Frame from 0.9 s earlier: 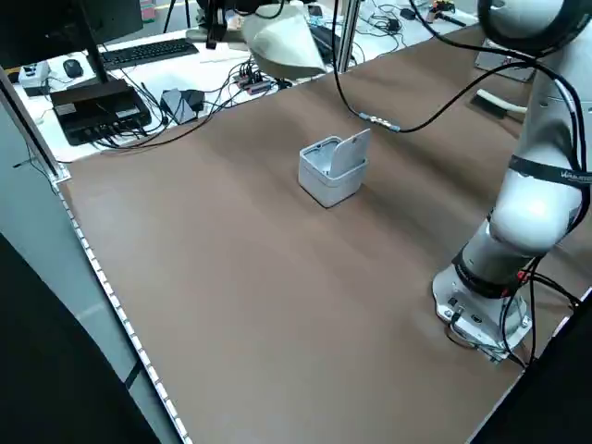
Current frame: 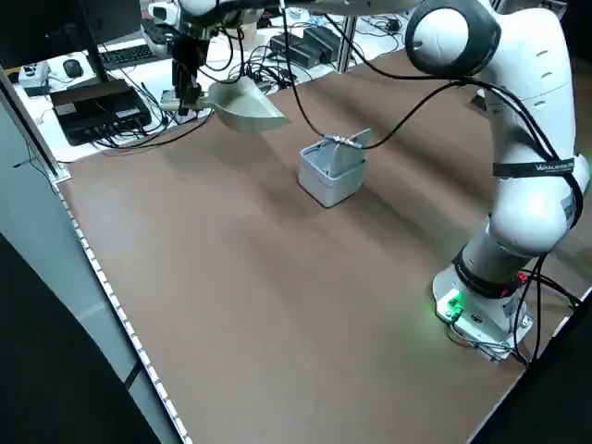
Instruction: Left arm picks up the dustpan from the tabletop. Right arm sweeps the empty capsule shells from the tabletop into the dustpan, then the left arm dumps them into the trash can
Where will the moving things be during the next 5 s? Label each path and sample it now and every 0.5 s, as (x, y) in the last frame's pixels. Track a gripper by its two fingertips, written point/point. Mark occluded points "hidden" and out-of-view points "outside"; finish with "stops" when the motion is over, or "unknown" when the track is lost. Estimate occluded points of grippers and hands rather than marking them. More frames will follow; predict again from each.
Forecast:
pale green dustpan: (236, 105) (224, 125) (225, 148) (228, 171) (228, 183) (228, 193) stops
black robot gripper: (183, 115)/(183, 105) (173, 136)/(173, 127) (175, 161)/(175, 152) (179, 185)/(178, 176) (179, 200)/(178, 191) (180, 212)/(179, 203) (182, 213)/(180, 203) (198, 181)/(200, 171) (226, 129)/(233, 120) (253, 77)/(266, 68) outside

